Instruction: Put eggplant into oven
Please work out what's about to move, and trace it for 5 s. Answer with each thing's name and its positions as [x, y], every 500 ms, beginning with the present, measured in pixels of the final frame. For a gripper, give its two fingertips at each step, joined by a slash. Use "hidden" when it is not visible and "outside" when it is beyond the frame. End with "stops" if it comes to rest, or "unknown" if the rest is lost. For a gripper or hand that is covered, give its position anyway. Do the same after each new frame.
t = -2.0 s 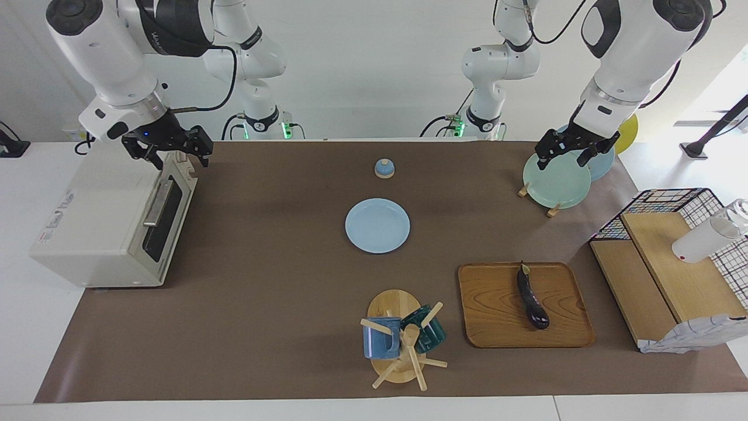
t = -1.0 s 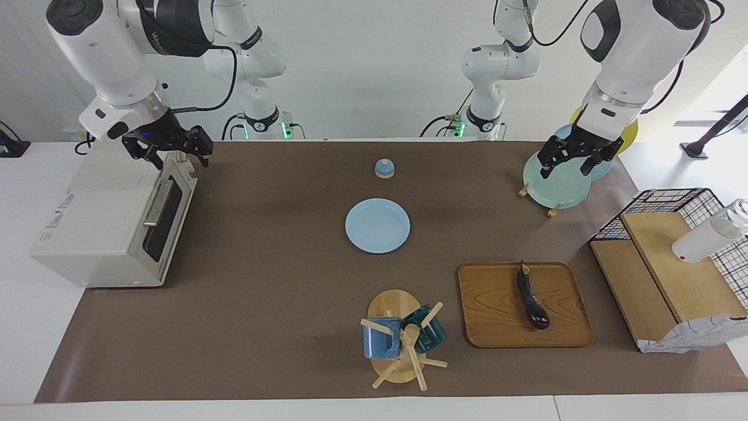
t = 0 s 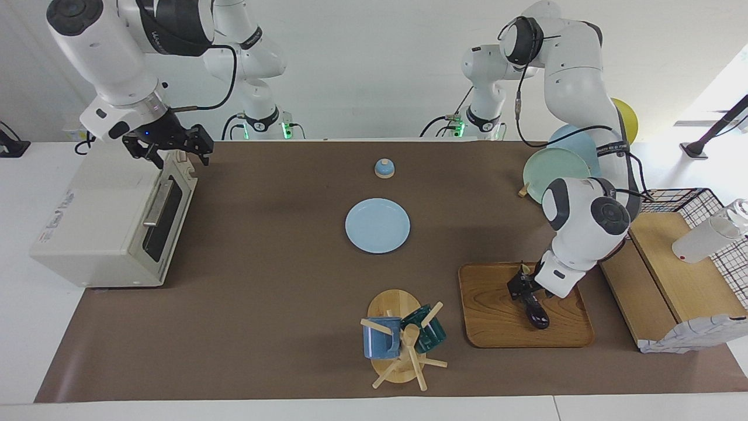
dark purple eggplant: [532, 299] [532, 299] [532, 299] [534, 296] [509, 231] [413, 193] [387, 211] [383, 219] stops
oven door with glass window: [165, 219] [165, 219] [165, 219] [165, 219] [165, 219] [165, 219] [165, 219] [166, 220] [175, 221] [185, 226] [194, 231]
robot's left gripper: [517, 298]/[549, 295] [512, 300]/[544, 300] [514, 300]/[537, 300] [525, 293]/[537, 293] [496, 225]/[508, 223] [405, 192]/[416, 191] [377, 212]/[387, 212] [373, 223]/[383, 222] [368, 223]/[391, 222] [442, 231]/[473, 226] [518, 212]/[553, 208]
robot's right gripper: [162, 166]/[205, 163] [186, 164]/[197, 163] [186, 164]/[187, 164] [185, 181]/[185, 181] [169, 182]/[170, 182] [166, 191]/[166, 191] [163, 191]/[163, 192] [165, 193]/[165, 193] [192, 200]/[192, 200] [230, 224]/[230, 224] [237, 232]/[238, 232]

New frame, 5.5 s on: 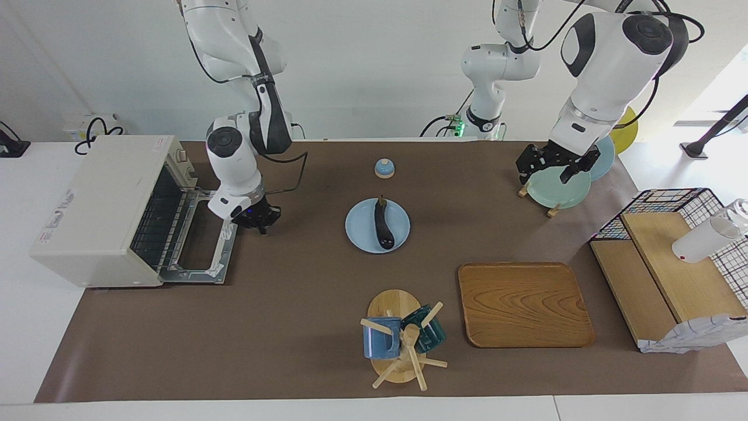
dark purple eggplant: [382, 225] [382, 225] [382, 225] [382, 225] [382, 225] [360, 215] [308, 216] [227, 213] [153, 218] stops
light blue plate: [378, 226] [378, 226] [378, 226] [378, 226] [378, 226] [367, 221] [319, 221] [239, 218] [164, 219] stops
robot's right gripper: [264, 233]/[264, 233] [343, 220]/[344, 220] [406, 216]/[413, 215] [404, 216]/[415, 214] [399, 216]/[407, 214] [397, 212]/[398, 212] [350, 219]/[351, 219] [274, 212]/[275, 212] [195, 207]/[196, 207] [195, 212]/[196, 211] [196, 214]/[197, 214]

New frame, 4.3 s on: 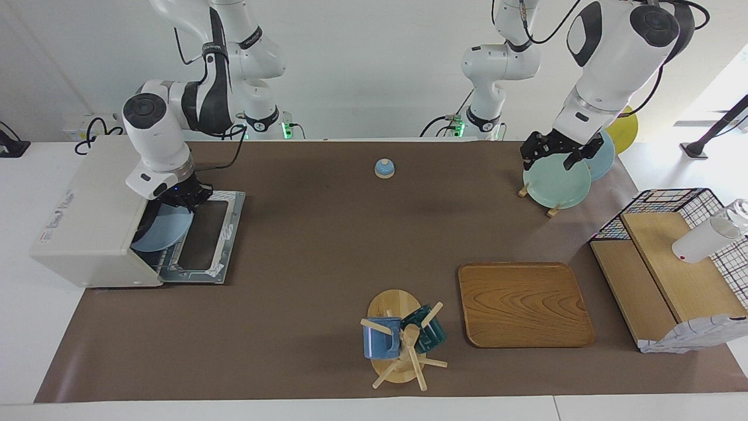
dark purple eggplant: [148, 221] [151, 218] [151, 218] [160, 219] [162, 218] [168, 219] [164, 219] [167, 219] [165, 219] [153, 218] hidden
oven door with glass window: [203, 236] [203, 236] [203, 236] [203, 236] [203, 236] [203, 236] [203, 236] [203, 236] [202, 235] [194, 228] [182, 224]
robot's right gripper: [192, 211]/[193, 211] [196, 213]/[197, 213] [196, 214]/[199, 214] [195, 214]/[203, 213] [229, 215]/[235, 214] [248, 231]/[249, 231] [243, 232]/[243, 232] [240, 232]/[240, 232] [239, 231]/[240, 231] [224, 224]/[225, 224] [179, 206]/[180, 206]

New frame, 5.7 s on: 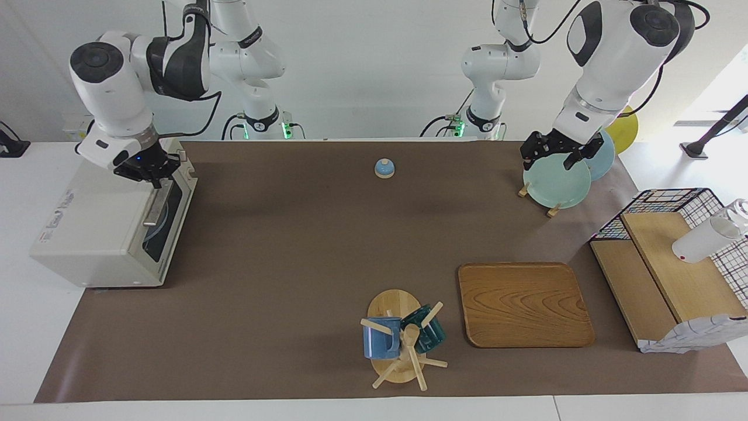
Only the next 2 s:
robot's right gripper: [157, 186]/[157, 186] [153, 154]/[163, 153] [150, 157]/[192, 148] [151, 154]/[195, 147] [156, 153]/[200, 147]

